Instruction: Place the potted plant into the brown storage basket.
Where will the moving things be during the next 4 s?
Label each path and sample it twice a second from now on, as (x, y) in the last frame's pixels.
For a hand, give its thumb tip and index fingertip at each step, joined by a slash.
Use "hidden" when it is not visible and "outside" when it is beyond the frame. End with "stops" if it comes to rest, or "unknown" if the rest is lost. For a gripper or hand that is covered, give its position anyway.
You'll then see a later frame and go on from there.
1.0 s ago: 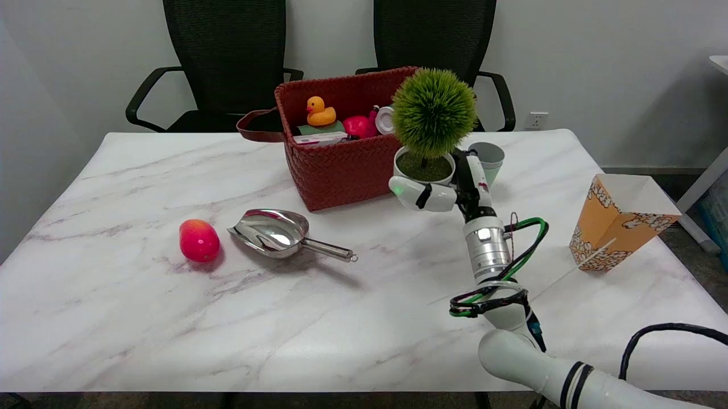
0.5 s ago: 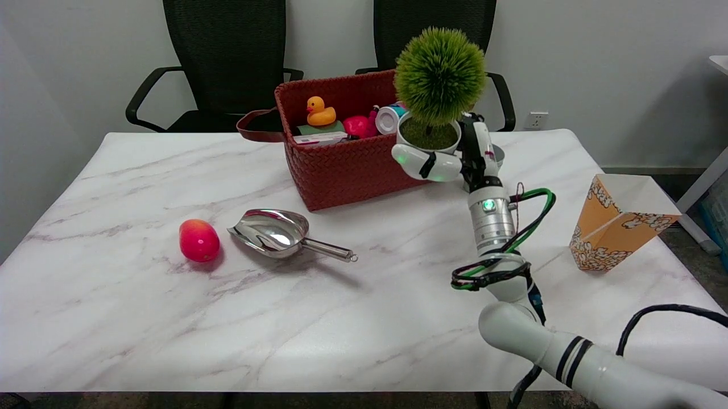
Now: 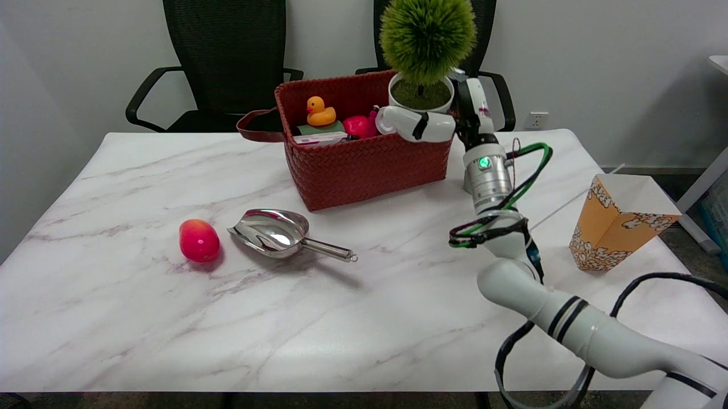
green plant in white pot: (425, 55) (393, 38) (361, 45) (345, 60) (339, 78) (335, 105) (346, 113) stops
white five-fingered robot hand: (380, 115)/(419, 77) (365, 92)/(394, 54) (346, 97)/(370, 56) (342, 110)/(365, 66) (343, 124)/(362, 74) (348, 135)/(372, 53) (347, 135)/(379, 41) (354, 92)/(411, 7) (385, 89)/(450, 0)

